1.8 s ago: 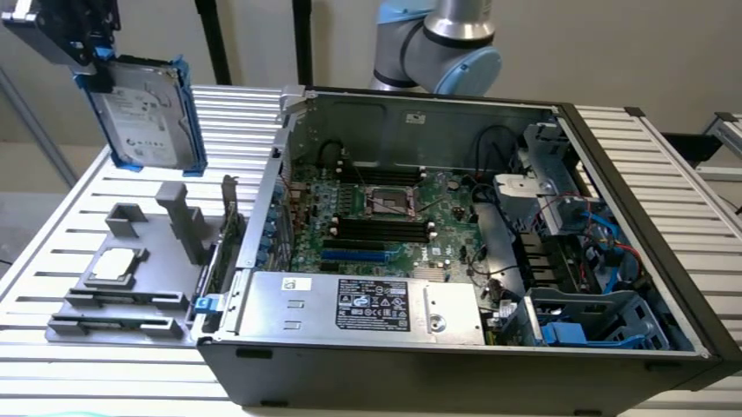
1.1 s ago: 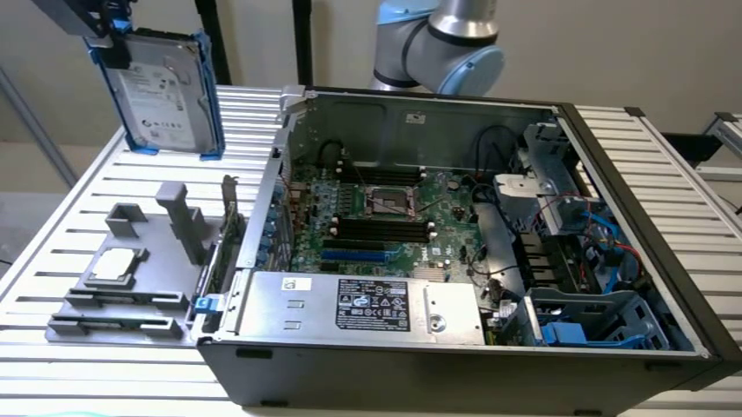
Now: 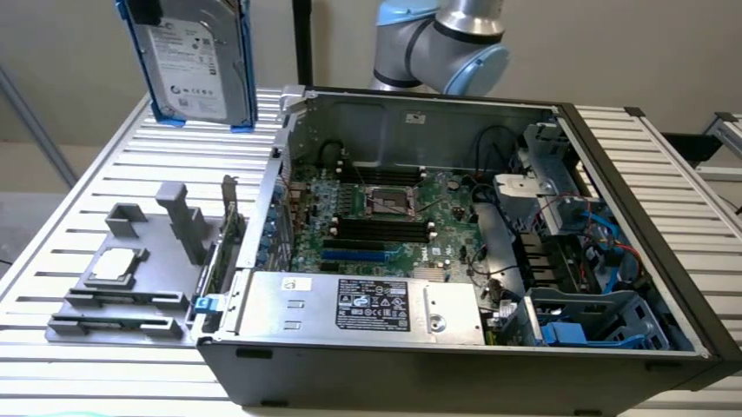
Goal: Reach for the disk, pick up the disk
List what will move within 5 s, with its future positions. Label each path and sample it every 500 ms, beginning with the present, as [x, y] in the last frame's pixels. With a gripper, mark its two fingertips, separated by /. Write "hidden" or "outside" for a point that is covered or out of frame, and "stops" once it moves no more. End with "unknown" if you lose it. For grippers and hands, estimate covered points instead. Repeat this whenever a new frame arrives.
hard disk in blue caddy: [194, 59] [214, 59] [233, 61] [249, 65] [265, 70] [281, 74] [303, 78] [326, 82] [351, 86] [378, 89] [405, 93]
black robot gripper: [147, 23]/[154, 15] [169, 22]/[174, 14] [189, 24]/[194, 16] [206, 30]/[211, 21] [224, 35]/[228, 26] [241, 41]/[245, 31] [264, 46]/[267, 36] [288, 50]/[290, 41] [315, 55]/[315, 46] [344, 59]/[344, 49] [372, 63]/[371, 53]

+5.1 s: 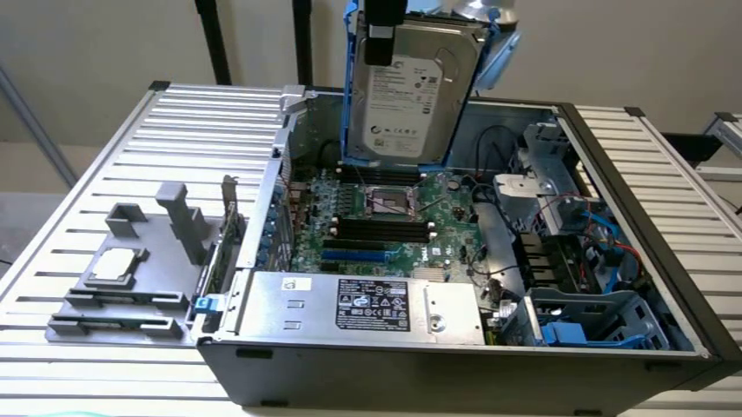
hard disk in blue caddy: [410, 94] [437, 99] [462, 104] [488, 110] [513, 116] [536, 124] [558, 133] [579, 141] [601, 150] [621, 160] [637, 174]
black robot gripper: [378, 64]/[377, 53] [407, 68]/[405, 58] [436, 73]/[433, 63] [464, 80]/[461, 70] [493, 87]/[488, 76] [520, 95]/[514, 85] [546, 104]/[540, 93] [573, 113]/[565, 102] [600, 122]/[591, 111] [624, 133]/[615, 122] [646, 148]/[636, 136]

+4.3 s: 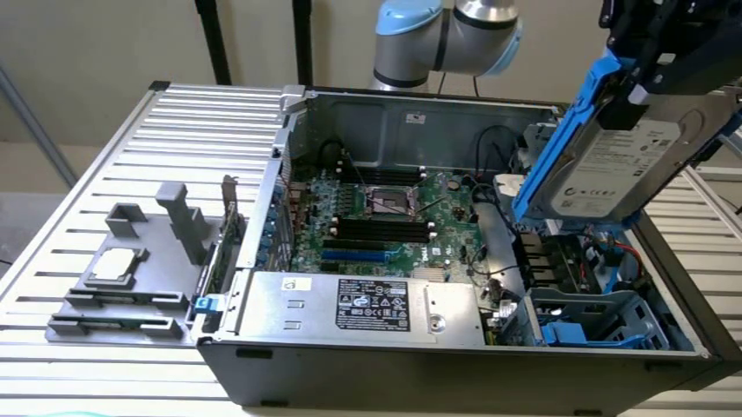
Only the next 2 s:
hard disk in blue caddy: [614, 155] [631, 168] [647, 182] [663, 195] [672, 203]
black robot gripper: [616, 127]/[606, 116] [637, 142]/[627, 130] [659, 157]/[648, 144] [680, 172]/[669, 158] [693, 181]/[682, 167]

